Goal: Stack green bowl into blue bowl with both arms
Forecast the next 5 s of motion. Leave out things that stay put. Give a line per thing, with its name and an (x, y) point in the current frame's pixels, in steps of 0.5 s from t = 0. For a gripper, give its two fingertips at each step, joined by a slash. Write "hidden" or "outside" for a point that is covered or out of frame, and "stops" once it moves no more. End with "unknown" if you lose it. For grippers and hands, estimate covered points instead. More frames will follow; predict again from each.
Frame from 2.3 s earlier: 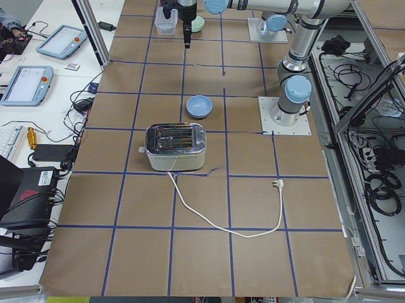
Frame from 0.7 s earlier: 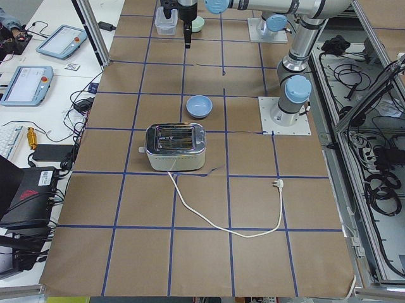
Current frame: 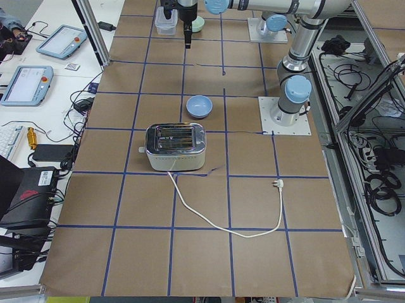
blue bowl: (199, 107) (199, 107) (199, 107) (199, 107) (199, 107) (199, 107) (199, 107) (199, 107) (198, 106) (194, 94) (191, 80)
robot's left gripper: (189, 49)/(189, 37) (189, 49)/(189, 37) (189, 49)/(189, 37) (189, 49)/(189, 37) (194, 58)/(194, 46) (201, 77)/(201, 65) (202, 97)/(203, 86) (202, 103)/(204, 95) (202, 100)/(202, 99) (197, 85)/(197, 84) (199, 65)/(199, 65)
robot's right gripper: outside outside outside outside (191, 3)/outside (192, 17)/(193, 8) (193, 24)/(194, 16) (194, 29)/(195, 21) (196, 33)/(197, 25) (197, 32)/(198, 28) (196, 28)/(196, 28)

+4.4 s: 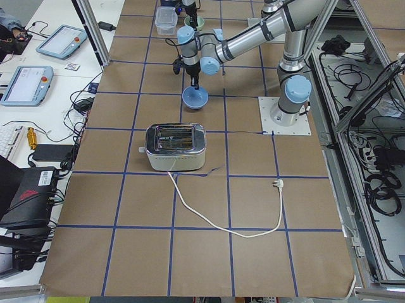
blue bowl: (195, 97) (192, 84) (188, 70) (185, 58) stops
green bowl: (194, 24) hidden hidden hidden hidden hidden (186, 12) (184, 16) (180, 23) (179, 30) (180, 37)
robot's left gripper: (198, 91)/(198, 90) (198, 69)/(198, 69) (200, 57)/(200, 56) (189, 52)/(189, 51) (188, 54)/(189, 52) (186, 49)/(189, 39) (187, 41)/(189, 30) (194, 45)/(197, 35) (197, 51)/(198, 40) (194, 50)/(194, 38) (194, 51)/(194, 38)
robot's right gripper: (197, 33)/(198, 28) (197, 30)/(197, 29) (194, 23)/(194, 23) (191, 19)/(191, 18) (190, 18)/(190, 18) (190, 18)/(190, 18) (187, 16)/(188, 16) (183, 19)/(183, 19) (178, 28)/(179, 27) (175, 46)/(175, 45) (176, 53)/(176, 53)

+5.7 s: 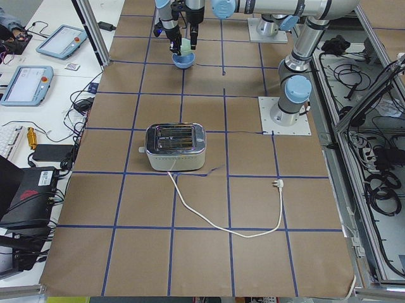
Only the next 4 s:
green bowl: (182, 47) (183, 53) (184, 57) stops
robot's right gripper: (181, 57)/(181, 56) (183, 59)/(183, 59) (181, 61)/(184, 55) (172, 45)/(178, 35) (175, 21)/(179, 12) (186, 3)/outside outside outside outside

